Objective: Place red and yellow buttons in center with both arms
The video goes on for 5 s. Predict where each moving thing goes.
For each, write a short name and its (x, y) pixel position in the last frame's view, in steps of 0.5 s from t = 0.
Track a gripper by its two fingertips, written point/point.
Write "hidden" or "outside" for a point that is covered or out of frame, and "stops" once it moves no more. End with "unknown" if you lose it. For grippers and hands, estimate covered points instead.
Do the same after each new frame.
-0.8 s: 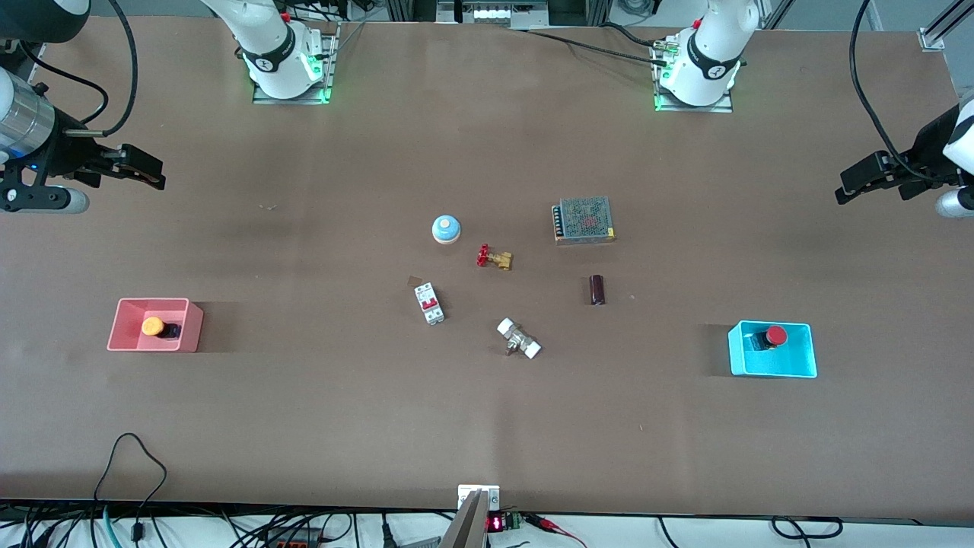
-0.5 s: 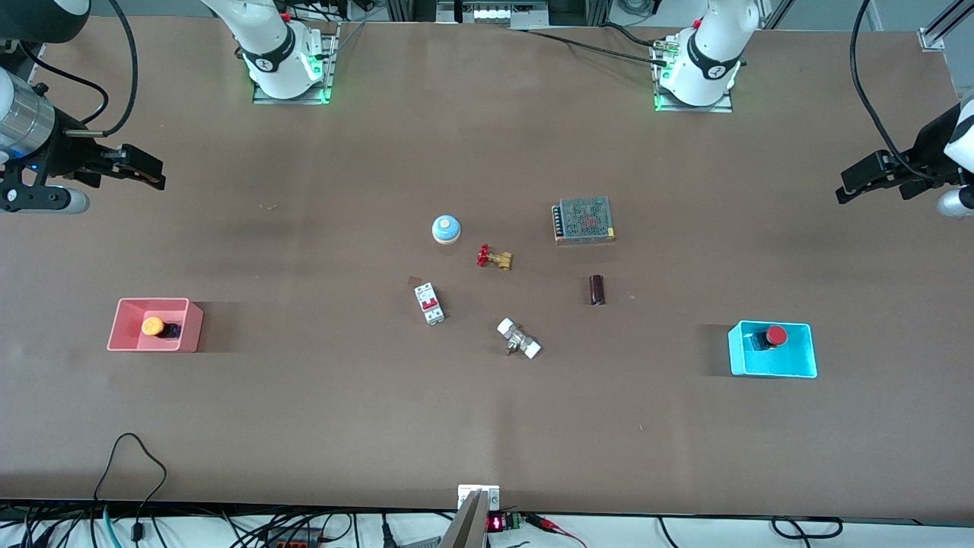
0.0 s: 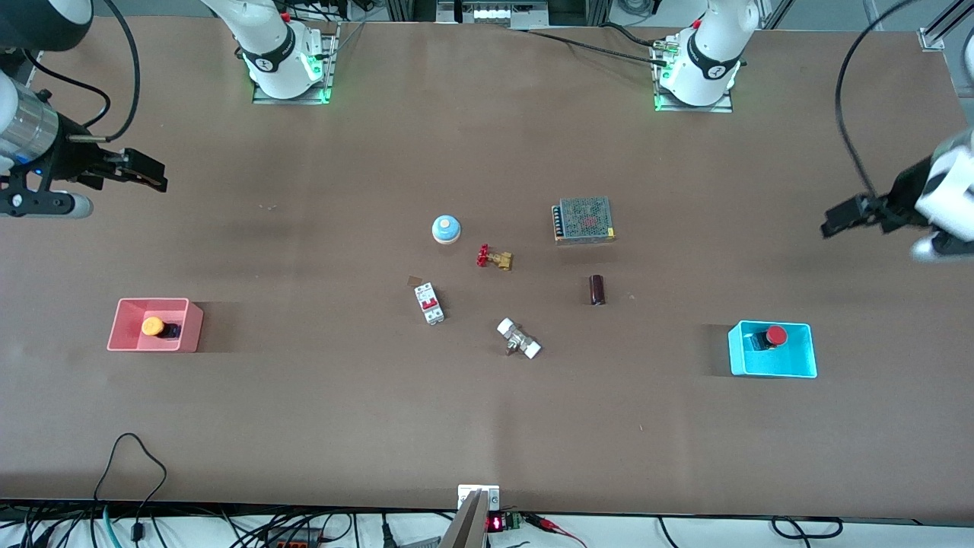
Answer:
red push button: (772, 336) (772, 336) (772, 336) (772, 336) (772, 336) (772, 336) (772, 336) (772, 336) (772, 336) (795, 352) (765, 311)
robot's left gripper: (824, 233)/(879, 229) (786, 288)/(832, 284) (790, 333)/(833, 327) (769, 339)/(811, 335) (753, 339)/(795, 336) (750, 337)/(790, 335) (754, 335)/(795, 334) (751, 337)/(791, 336) (760, 338)/(776, 337) (782, 352)/(798, 352) (769, 313)/(787, 314)
robot's right gripper: (103, 185)/(162, 187) (117, 224)/(172, 225) (109, 272)/(159, 273) (105, 314)/(156, 313) (93, 339)/(144, 335) (107, 334)/(154, 333) (124, 331)/(168, 328) (128, 331)/(173, 328) (136, 332)/(174, 328) (146, 332)/(168, 330) (147, 333)/(166, 330)

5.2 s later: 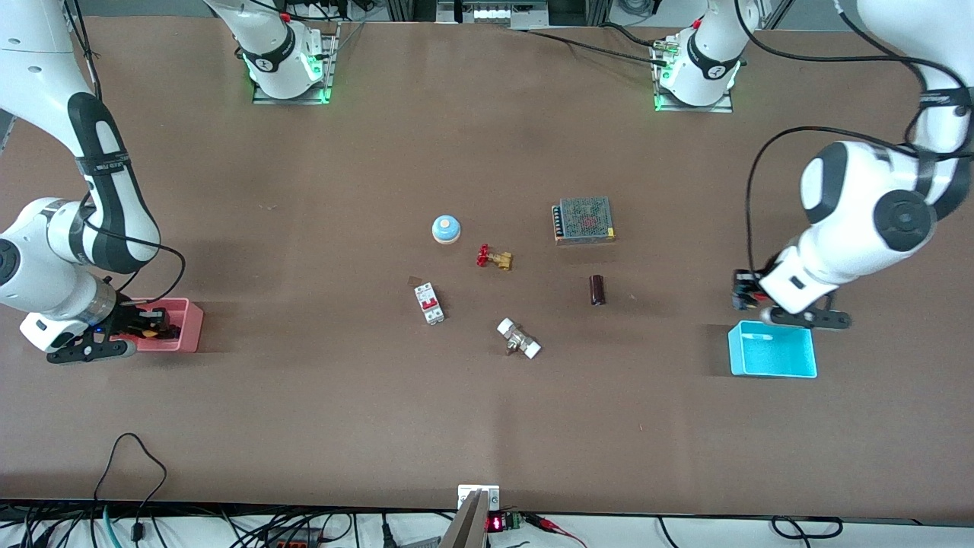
red push button: (752, 294) (697, 274) (675, 272) stops
yellow push button: (158, 327) (143, 306) (176, 280) (245, 285) (271, 291) (284, 292) stops
robot's left gripper: (737, 292)/(754, 293) (684, 274)/(699, 275) (665, 270)/(680, 272) (660, 271)/(688, 275) (700, 286)/(745, 290) (802, 274)/(856, 271) (845, 251)/(904, 246) (844, 254)/(901, 248) (845, 251)/(903, 246) (854, 233)/(915, 228) (850, 220)/(912, 217)
robot's right gripper: (145, 334)/(164, 331) (110, 307)/(131, 304) (159, 280)/(181, 277) (231, 287)/(251, 285) (254, 295)/(272, 293) (272, 297)/(291, 296) (272, 298)/(290, 298) (275, 300)/(293, 299) (266, 300)/(300, 299) (247, 305)/(290, 304) (158, 242)/(212, 240)

